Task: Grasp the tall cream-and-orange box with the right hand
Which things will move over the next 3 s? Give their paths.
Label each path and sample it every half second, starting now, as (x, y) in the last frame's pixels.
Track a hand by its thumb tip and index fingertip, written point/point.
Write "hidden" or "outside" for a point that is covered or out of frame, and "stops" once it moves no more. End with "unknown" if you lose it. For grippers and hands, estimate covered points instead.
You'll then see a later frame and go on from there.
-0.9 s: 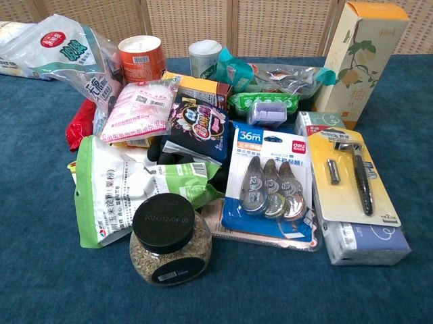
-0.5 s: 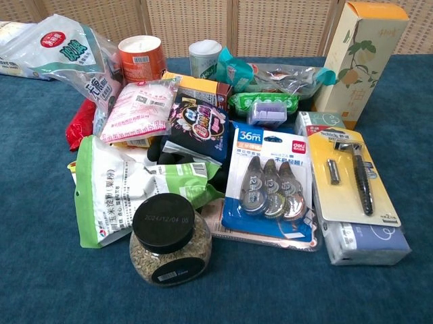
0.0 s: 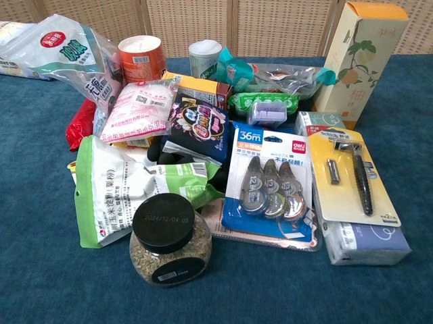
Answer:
tall cream-and-orange box: (359, 65) (359, 65) (358, 66) (358, 61) (372, 35) (384, 13) (388, 4)
razor in yellow blister pack: (353, 176) (353, 176) (353, 176) (354, 181) (356, 184) stops
long multipack of tissues: (349, 190) (349, 190) (350, 191) (351, 195) (353, 198) stops
five-fingered robot hand: outside (417, 36)/(432, 3) (385, 63)/(391, 27) (368, 65)/(372, 32) outside outside outside

